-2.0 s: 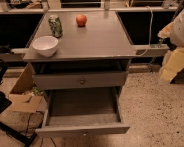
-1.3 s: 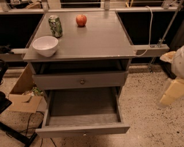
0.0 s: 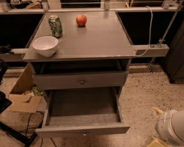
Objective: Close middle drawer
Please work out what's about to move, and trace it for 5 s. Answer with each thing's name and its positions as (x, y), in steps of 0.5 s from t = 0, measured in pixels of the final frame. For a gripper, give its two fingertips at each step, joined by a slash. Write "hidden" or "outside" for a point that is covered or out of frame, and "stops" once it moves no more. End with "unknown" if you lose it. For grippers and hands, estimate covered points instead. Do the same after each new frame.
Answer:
gray wooden drawer with knob: (83, 111) (83, 111) (83, 111) (83, 111) (83, 111) (83, 111) (83, 111) (83, 110) (83, 108) (83, 105) (83, 103)
robot gripper: (153, 108)/(144, 146) (145, 118)/(137, 146) (137, 128)/(131, 146) (129, 134)/(124, 146) (126, 138)/(123, 146) (122, 142)/(121, 146) (117, 140)/(117, 142) (111, 133)/(112, 136) (110, 129)/(110, 132) (109, 126)/(109, 128) (108, 123)/(108, 124)

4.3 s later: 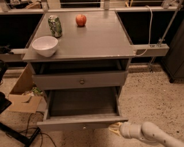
gray wooden drawer with knob: (83, 106) (83, 104) (83, 102) (83, 98) (83, 92) (83, 92) (83, 91) (83, 88) (83, 86) stops
robot gripper: (109, 127)/(109, 129) (108, 124)/(108, 125) (108, 120)/(109, 122) (108, 116)/(108, 118) (108, 111)/(108, 113) (107, 110)/(107, 112) (104, 109)/(104, 111) (102, 106)/(103, 108) (102, 101)/(103, 103) (102, 101)/(103, 103) (103, 100)/(102, 108)

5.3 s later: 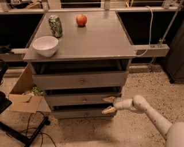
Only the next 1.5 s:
robot gripper: (103, 99)/(102, 113) (103, 101)/(102, 106) (109, 105)/(109, 107) (115, 107)/(114, 109)

